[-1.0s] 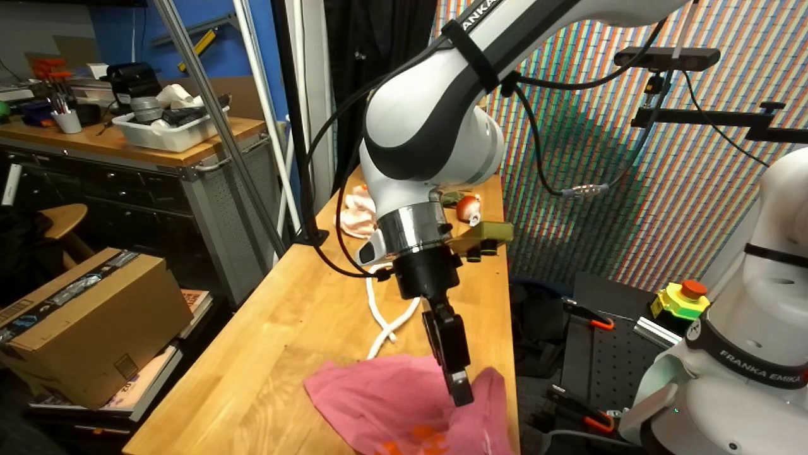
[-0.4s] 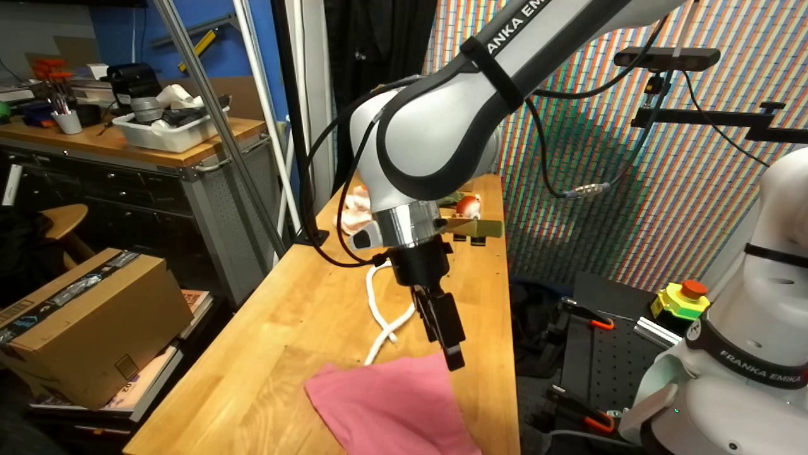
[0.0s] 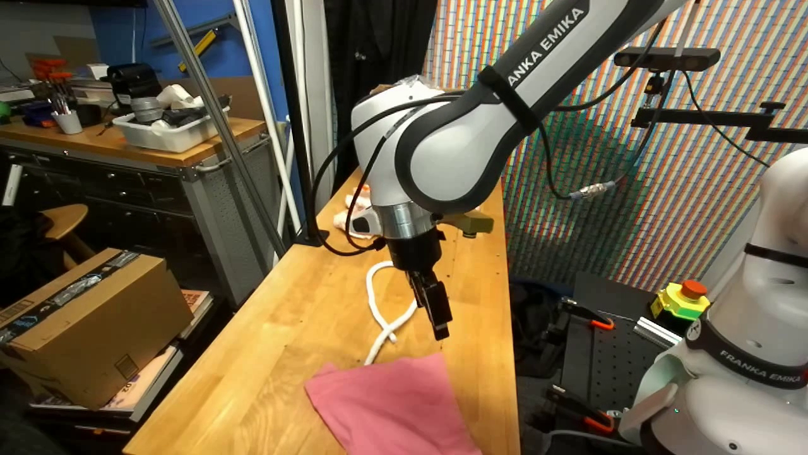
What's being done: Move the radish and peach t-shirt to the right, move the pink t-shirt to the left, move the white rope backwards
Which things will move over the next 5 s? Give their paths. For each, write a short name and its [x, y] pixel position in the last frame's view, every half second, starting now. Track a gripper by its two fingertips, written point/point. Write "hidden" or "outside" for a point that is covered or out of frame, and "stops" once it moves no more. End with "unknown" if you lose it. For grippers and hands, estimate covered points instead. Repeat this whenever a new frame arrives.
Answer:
gripper: [423, 305]/[442, 334] [404, 267]/[410, 297] [407, 254]/[403, 283] [418, 265]/[410, 296] [411, 286]/[408, 321] [415, 300]/[429, 332] [412, 289]/[430, 319] [403, 286]/[420, 316] [399, 297]/[419, 326] [395, 310]/[419, 336] [392, 305]/[417, 329]

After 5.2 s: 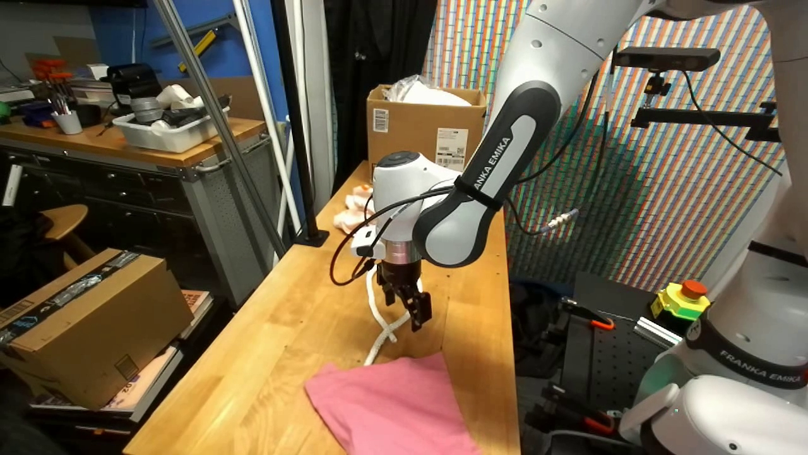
white rope: [390, 307] [390, 307] [390, 307] [390, 307] [387, 305] [380, 299] [373, 293] [366, 288] [361, 285] stops
gripper: [390, 304]/[415, 327] [388, 307]/[413, 330] [389, 312]/[413, 334] [389, 312]/[411, 333] [393, 317]/[401, 325] [392, 312]/[395, 315] [374, 304]/[376, 307] [359, 300]/[360, 303] [353, 294]/[354, 305] [373, 274]/[378, 304] [411, 221]/[415, 253]

